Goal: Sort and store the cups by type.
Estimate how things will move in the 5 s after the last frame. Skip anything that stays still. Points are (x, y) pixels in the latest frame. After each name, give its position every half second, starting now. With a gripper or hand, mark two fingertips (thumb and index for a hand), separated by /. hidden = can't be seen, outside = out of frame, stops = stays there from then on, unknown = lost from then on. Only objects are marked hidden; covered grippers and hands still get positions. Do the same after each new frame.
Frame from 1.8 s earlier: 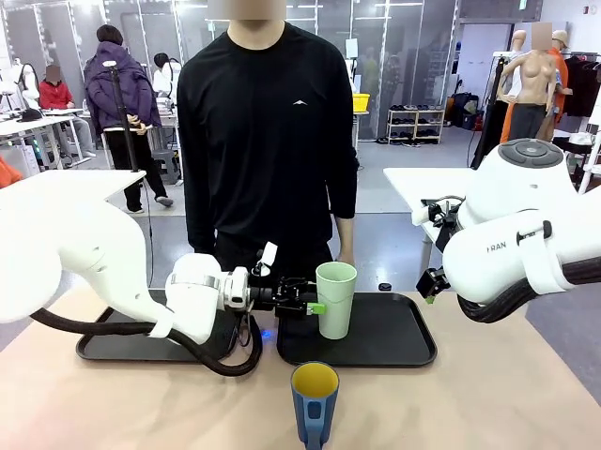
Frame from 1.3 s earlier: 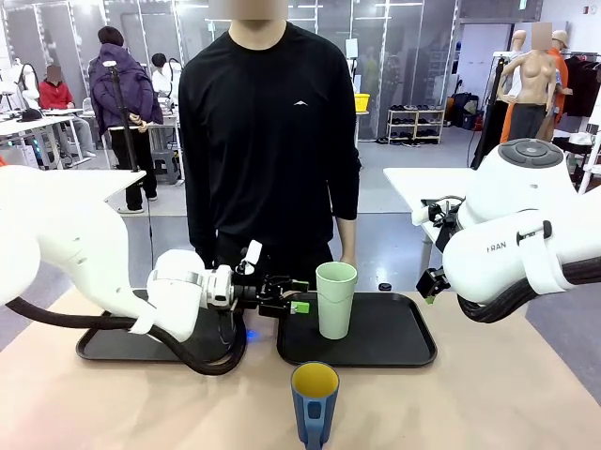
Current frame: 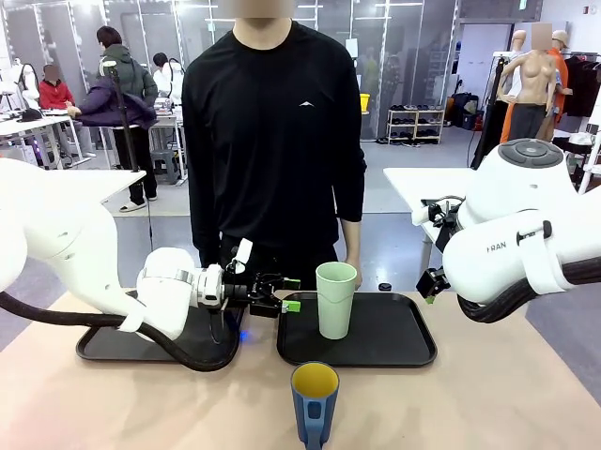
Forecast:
hand on the right: (345, 278)/(352, 296) (345, 280)/(353, 298) (346, 282)/(353, 300) (347, 283)/(354, 302) (347, 283)/(354, 302) (345, 282)/(352, 300) (355, 142)/(367, 152) (335, 118)/(351, 141) (292, 240)/(309, 295) (291, 246)/(308, 301) (291, 252)/(307, 307)
robot's left gripper: (301, 307)/(301, 285) (283, 306)/(285, 283) (224, 316)/(230, 288) (161, 319)/(159, 287) (104, 347)/(100, 314) (46, 367)/(50, 335) stops

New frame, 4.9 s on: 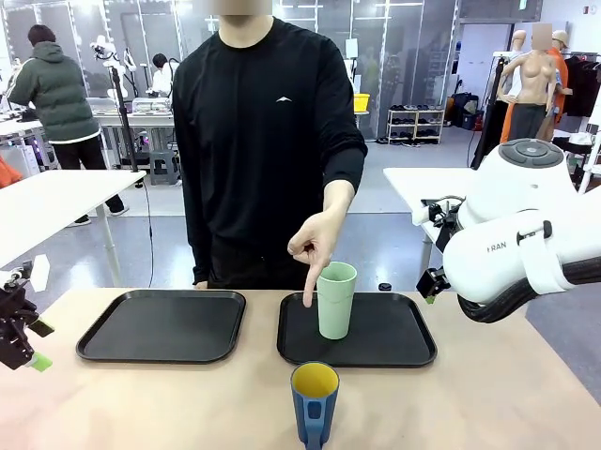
robot's right gripper: (467, 284)/(429, 299) (467, 284)/(429, 299) (492, 318)/(456, 338) (505, 332)/(475, 358) (472, 328)/(455, 359) (473, 328)/(456, 359) (476, 339)/(467, 372) (473, 338)/(473, 375) (467, 363)/(477, 405) (457, 359)/(475, 404) (447, 363)/(471, 410)

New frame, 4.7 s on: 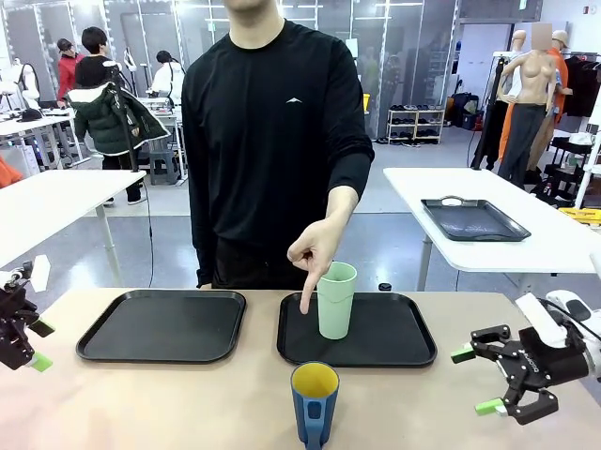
robot's right gripper: (454, 362)/(475, 408) (442, 364)/(466, 411) (438, 365)/(462, 412) (416, 365)/(438, 411) (372, 361)/(389, 403) (348, 368)/(363, 408) (330, 367)/(342, 407) (325, 374)/(336, 415) (314, 377)/(324, 417) (305, 383)/(315, 423) (298, 383)/(308, 421)

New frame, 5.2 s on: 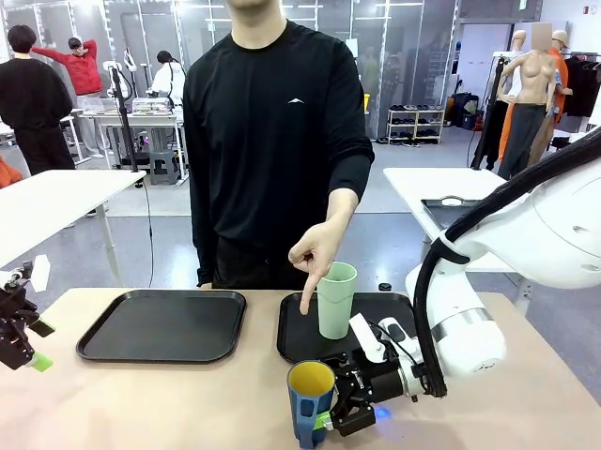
blue mug with yellow interior: (311, 401) (308, 401) (301, 398) (278, 388) (221, 358) (185, 309) (180, 305) (169, 301) (159, 292) (163, 300) (168, 307)
hand on the right: (291, 261)/(304, 314) (315, 264)/(325, 298) (336, 270)/(344, 289) (347, 283)/(353, 302) (348, 285)/(356, 304) outside (351, 288)/(358, 307) (352, 287)/(358, 306) (351, 287)/(357, 306) outside outside
robot's right gripper: (295, 388)/(303, 422) (293, 393)/(299, 417) (291, 390)/(299, 422) (266, 377)/(268, 409) (215, 347)/(210, 379) (181, 296)/(170, 321) (181, 298)/(170, 322) (171, 296)/(160, 318) (161, 285)/(147, 305) (170, 293)/(154, 311) (174, 301)/(157, 318)

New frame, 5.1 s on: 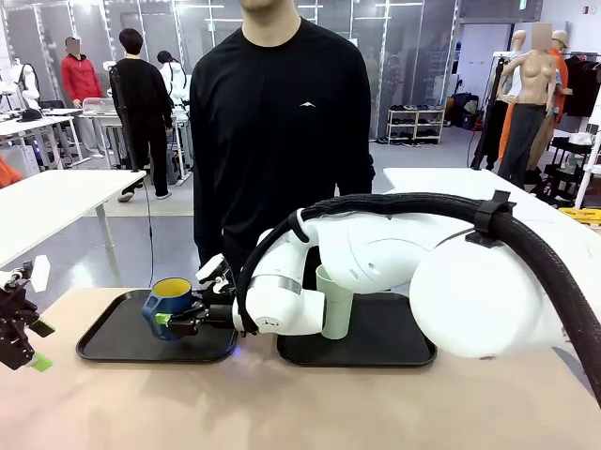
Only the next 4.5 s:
blue mug with yellow interior: (169, 308) (173, 312) (176, 314) (177, 314) (177, 314) (177, 314) stops
robot's right gripper: (175, 301)/(158, 318) (180, 304)/(163, 321) (184, 306)/(166, 323) (188, 305)/(166, 326) (187, 305)/(164, 325) (193, 306)/(169, 326) (199, 314)/(176, 336) (225, 309)/(201, 329) (237, 312)/(215, 333) (239, 313)/(217, 333)

